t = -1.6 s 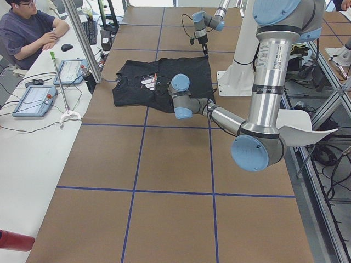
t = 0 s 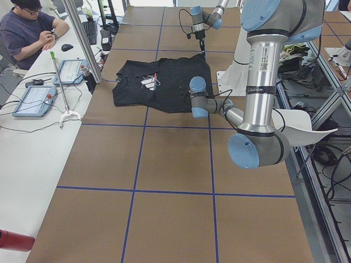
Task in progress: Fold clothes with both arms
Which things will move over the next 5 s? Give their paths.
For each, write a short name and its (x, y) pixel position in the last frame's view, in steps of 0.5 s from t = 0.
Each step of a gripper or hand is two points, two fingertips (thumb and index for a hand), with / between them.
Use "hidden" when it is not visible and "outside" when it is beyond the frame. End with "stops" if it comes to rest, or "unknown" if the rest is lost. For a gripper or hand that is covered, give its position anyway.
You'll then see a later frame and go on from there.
robot's left gripper: (198, 105)/(196, 92) (207, 108)/(204, 96) (210, 111)/(206, 98) (213, 111)/(209, 99) (216, 110)/(212, 100) (217, 111)/(214, 100) (218, 112)/(214, 101) (218, 112)/(214, 102) (217, 110)/(215, 104) (216, 103)/(216, 103) (217, 96)/(217, 96)

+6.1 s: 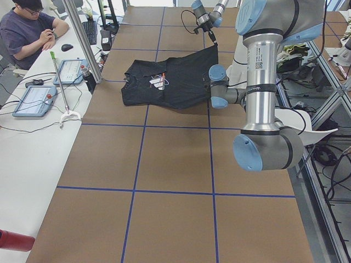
black printed T-shirt: (172, 81) (173, 81) (171, 82) (168, 83) (164, 83) (162, 82) (161, 82) (160, 82) (159, 81) stops
human hand on the left: (49, 30)/(53, 33) (49, 30)/(52, 33) (49, 30)/(51, 34) (48, 31)/(51, 34) (48, 31)/(51, 34) (48, 31)/(51, 34) (48, 31)/(51, 34) (48, 31)/(51, 34) (49, 31)/(51, 34) (50, 32)/(53, 35) (55, 34)/(58, 38)
robot's left gripper: (225, 90)/(225, 89) (228, 88)/(227, 88) (220, 86)/(220, 86) (204, 83)/(204, 82) (193, 84)/(192, 84) (185, 86)/(185, 85) (181, 87)/(180, 86) (179, 88)/(179, 87) (174, 89)/(173, 89) (162, 93)/(161, 93) (149, 91)/(149, 90)
robot's right gripper: (218, 45)/(218, 45) (220, 44)/(220, 44) (213, 47)/(213, 47) (200, 45)/(200, 45) (193, 45)/(193, 45) (188, 43)/(188, 43) (185, 41)/(185, 41) (182, 39)/(183, 40) (178, 37)/(178, 38) (174, 38)/(174, 38) (170, 38)/(170, 38)

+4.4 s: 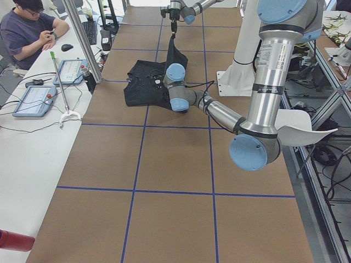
black printed T-shirt: (157, 81) (156, 81) (155, 81) (154, 82) (153, 83) (152, 83) stops
human hand on the left: (49, 31)/(52, 35) (54, 34)/(57, 37) (59, 36)/(63, 40) (62, 40)/(67, 43) (65, 43)/(71, 46) (68, 46)/(74, 48) stops
human hand on the right: (47, 43)/(43, 49) (47, 43)/(44, 49) (48, 43)/(45, 49) (47, 43)/(45, 49) (46, 43)/(44, 48) (46, 43)/(44, 48) (46, 43)/(44, 48) (46, 43)/(44, 48) (46, 43)/(44, 48) (41, 26)/(39, 27) (36, 6)/(34, 1)
robot's left gripper: (165, 92)/(165, 92) (151, 91)/(151, 91) (146, 93)/(146, 92) (144, 93)/(144, 93) (140, 97)/(140, 96) (135, 98)/(135, 97) (134, 102)/(134, 102) (134, 106)/(134, 106) (132, 106)/(132, 105) (131, 105)/(131, 104) (131, 103)/(131, 102)
robot's right gripper: (175, 38)/(175, 38) (171, 38)/(171, 38) (163, 37)/(163, 37) (155, 39)/(155, 39) (150, 44)/(150, 44) (149, 50)/(149, 50) (149, 51)/(149, 51) (147, 50)/(147, 50) (144, 48)/(144, 48) stops

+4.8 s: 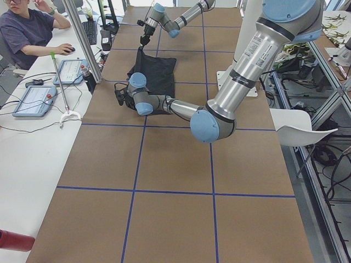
robot's left gripper: (131, 104)/(131, 103) (132, 103)/(130, 99) (133, 104)/(129, 92) (132, 100)/(128, 87) (132, 98)/(128, 85) stops
robot's right gripper: (142, 49)/(142, 49) (142, 50)/(142, 50) (139, 50)/(143, 50) (140, 49)/(145, 50) (144, 51)/(149, 51) (150, 50)/(156, 49) (163, 56)/(168, 54) (170, 60)/(175, 57) (171, 61)/(176, 58) stops

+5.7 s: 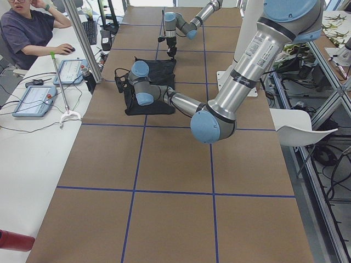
black printed T-shirt: (151, 86) (158, 85) (165, 83) (171, 82) (174, 82) stops
human hand on the right: (33, 6)/(30, 1) (33, 6)/(29, 1) (33, 6)/(29, 1) (32, 6)/(29, 1) (32, 6)/(29, 1) (32, 6)/(29, 1) (34, 6)/(30, 1) (36, 6)/(32, 1) (50, 8)/(49, 4) (72, 13)/(76, 9) (82, 18)/(88, 16)
robot's left gripper: (133, 97)/(128, 84) (133, 97)/(128, 84) (133, 97)/(128, 84) (135, 97)/(131, 84) (137, 97)/(133, 84) (137, 97)/(133, 84) (137, 97)/(133, 84) (138, 96)/(134, 83) (140, 94)/(136, 81) (142, 97)/(138, 83) (143, 97)/(139, 83)
robot's right gripper: (174, 61)/(175, 61) (180, 59)/(180, 59) (197, 56)/(197, 56) (210, 59)/(210, 59) (213, 60)/(213, 59) (216, 58)/(217, 57) (210, 54)/(212, 52) (196, 49)/(200, 48) (183, 44)/(187, 44) (175, 40)/(180, 41) (171, 38)/(176, 38)

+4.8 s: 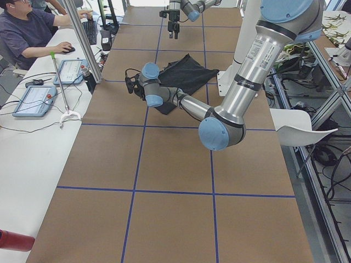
human hand on the right: (86, 16)/(92, 13) (75, 21)/(81, 21) (64, 28)/(70, 30) (55, 38)/(58, 41) (49, 44)/(50, 49) (49, 44)/(50, 49) (49, 44)/(50, 49) (48, 44)/(51, 48) (48, 43)/(51, 47) stops
robot's left gripper: (142, 97)/(138, 84) (144, 96)/(140, 83) (146, 97)/(142, 84) (159, 101)/(156, 88) (165, 108)/(161, 96) (166, 109)/(163, 97) (168, 112)/(164, 100) (170, 113)/(167, 102) stops

